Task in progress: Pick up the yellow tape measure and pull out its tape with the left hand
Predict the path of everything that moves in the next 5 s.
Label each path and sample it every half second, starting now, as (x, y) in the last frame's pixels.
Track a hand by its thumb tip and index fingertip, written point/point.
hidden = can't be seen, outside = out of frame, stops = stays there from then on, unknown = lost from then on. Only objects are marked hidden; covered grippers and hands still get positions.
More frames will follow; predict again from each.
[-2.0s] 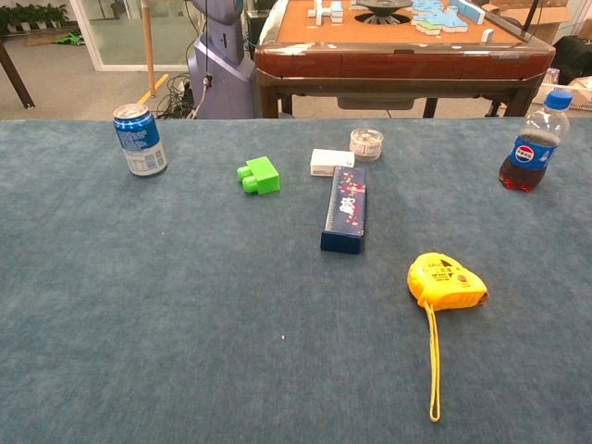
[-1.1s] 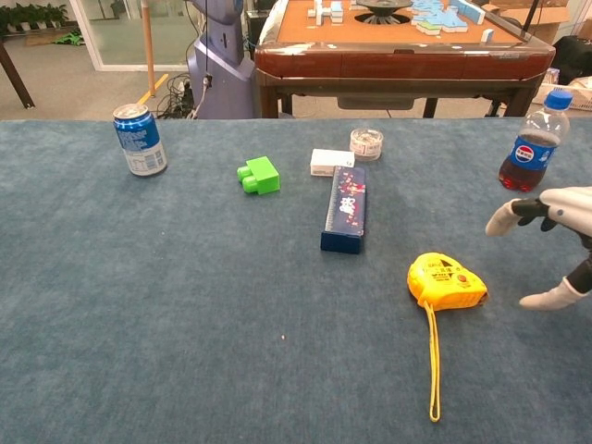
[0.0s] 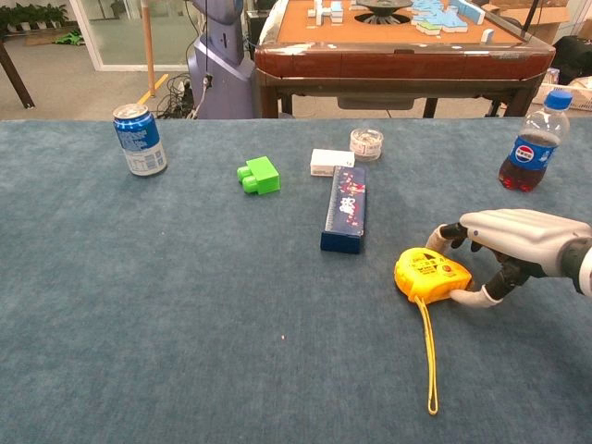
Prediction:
yellow tape measure: (430, 276) (399, 265) (354, 270) (330, 287) (330, 287) (350, 293) (408, 298) (429, 303) (429, 303) (425, 299) (396, 256)
right robot hand: (452, 294)/(430, 251) (423, 265)/(395, 235) (362, 272)/(332, 241) (368, 298)/(325, 232) (340, 311)/(303, 248) (349, 311)/(325, 273) (408, 314)/(379, 276) (446, 335)/(394, 256) (446, 334)/(404, 267) (439, 325)/(403, 269) (407, 279)/(377, 230)

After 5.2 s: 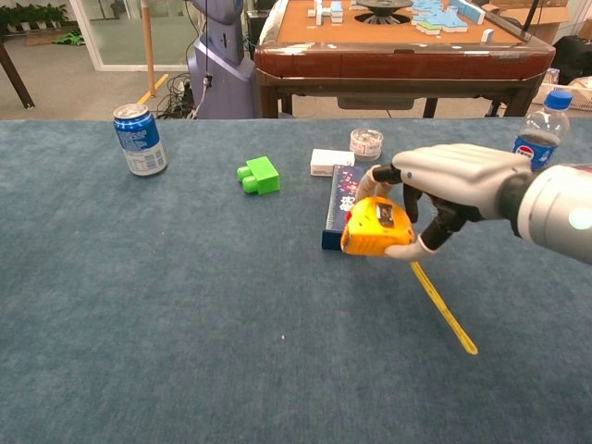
yellow tape measure: (377, 228) (309, 194) (254, 179) (233, 178) (220, 179) (210, 182) (207, 185) (209, 186) (212, 185) (215, 183) (218, 180)
left robot hand: outside (42, 177)/(55, 97) (106, 170)/(108, 93) (148, 177)/(147, 104) (170, 184)/(167, 112) (180, 187)/(175, 115) (181, 187)/(172, 117) (173, 184)/(162, 116) (159, 182)/(148, 115) (145, 179)/(142, 128) (131, 177)/(138, 144)
right robot hand: (388, 251)/(360, 203) (317, 215)/(300, 168) (261, 199)/(252, 152) (239, 198)/(235, 152) (225, 200)/(224, 153) (214, 203)/(215, 157) (210, 206)/(212, 159) (212, 206)/(214, 160) (216, 204)/(217, 159) (219, 201)/(220, 157) (222, 197)/(223, 154)

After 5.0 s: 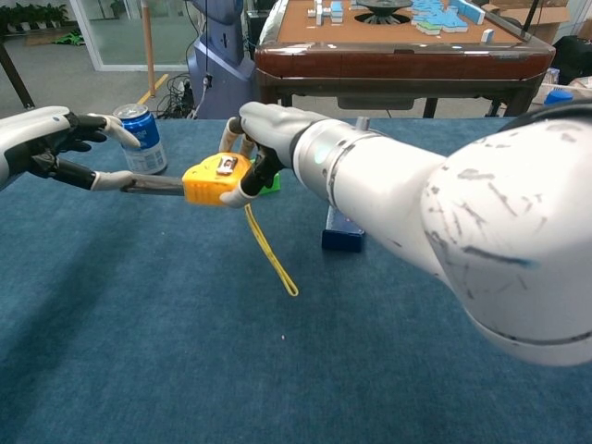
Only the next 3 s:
yellow tape measure: (218, 180) (222, 179) (220, 173) (228, 170) (245, 166) (311, 170) (398, 190)
left robot hand: (131, 177)/(138, 144) (129, 172)/(139, 163) (129, 171)/(133, 169) (123, 166)/(128, 164) (113, 161)/(117, 160) (93, 157)/(99, 155) (69, 163)/(75, 161)
right robot hand: (222, 197)/(223, 154) (225, 195)/(227, 153) (225, 190)/(226, 147) (232, 187)/(231, 144) (250, 183)/(248, 139) (317, 188)/(308, 142) (406, 208)/(390, 158)

